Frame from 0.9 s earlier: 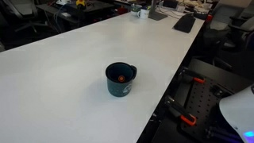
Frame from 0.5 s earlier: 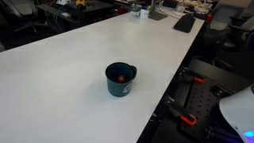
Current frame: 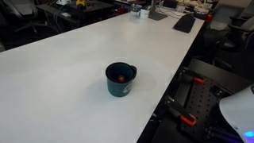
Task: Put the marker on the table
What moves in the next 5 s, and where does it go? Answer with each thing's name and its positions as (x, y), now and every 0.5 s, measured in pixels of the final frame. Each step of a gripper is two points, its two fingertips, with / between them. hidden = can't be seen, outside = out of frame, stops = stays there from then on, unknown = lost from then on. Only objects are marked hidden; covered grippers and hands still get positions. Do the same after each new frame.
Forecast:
gripper: outside (150, 13)/(137, 12) (141, 28)/(124, 28) (132, 37)/(113, 39) (131, 48)/(113, 52) (128, 56)/(110, 61) (130, 56)/(113, 61) (123, 56)/(104, 63) (116, 63)/(96, 70) (121, 65)/(101, 73) (127, 67)/(109, 76)

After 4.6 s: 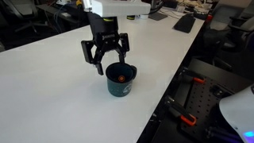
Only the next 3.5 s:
orange-capped marker: (121, 80) (122, 80) (124, 79) (126, 79) (125, 66) (122, 34) (127, 28) (133, 43)
gripper: (122, 65)/(102, 74) (129, 68)/(111, 77) (130, 73)/(119, 79) (129, 77)/(125, 79) (130, 74)/(126, 76) (126, 34)/(123, 36) (133, 22)/(131, 24) (138, 45)/(136, 47)

